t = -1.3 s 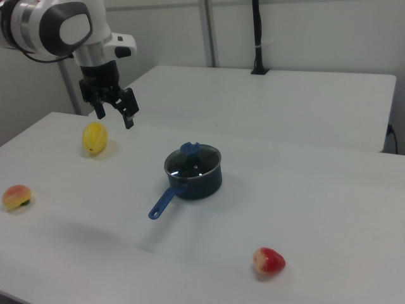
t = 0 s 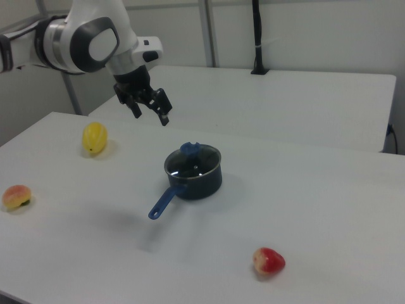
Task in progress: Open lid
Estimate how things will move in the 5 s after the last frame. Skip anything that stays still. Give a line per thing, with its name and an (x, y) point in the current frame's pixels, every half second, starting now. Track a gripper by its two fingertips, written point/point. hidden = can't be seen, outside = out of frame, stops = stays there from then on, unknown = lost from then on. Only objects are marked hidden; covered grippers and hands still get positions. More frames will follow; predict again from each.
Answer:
glass lid with blue knob: (192, 160) (192, 160) (192, 160) (192, 160) (192, 160) (191, 160) (190, 157) (189, 147) (157, 150) (119, 164) (112, 198)
gripper: (166, 123)/(141, 117) (186, 131)/(161, 128) (194, 133)/(168, 132) (199, 143)/(175, 142) (202, 149)/(177, 147) (200, 151)/(182, 150) (199, 151)/(183, 150) (199, 138)/(183, 138) (169, 131)/(151, 131) (127, 153)/(108, 153) (108, 203)/(87, 202)

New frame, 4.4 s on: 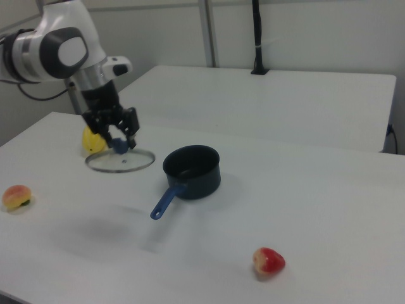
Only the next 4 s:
glass lid with blue knob: (120, 158) (113, 193) (105, 228) (114, 232) (119, 232) (122, 233) (124, 235) stops
gripper: (133, 147)/(114, 147) (108, 197)/(88, 196) (115, 223)/(95, 222) (128, 220)/(109, 219) (131, 223)/(111, 221) (133, 218)/(106, 215) (115, 173)/(88, 170) (118, 128)/(93, 122) (136, 120)/(112, 112)

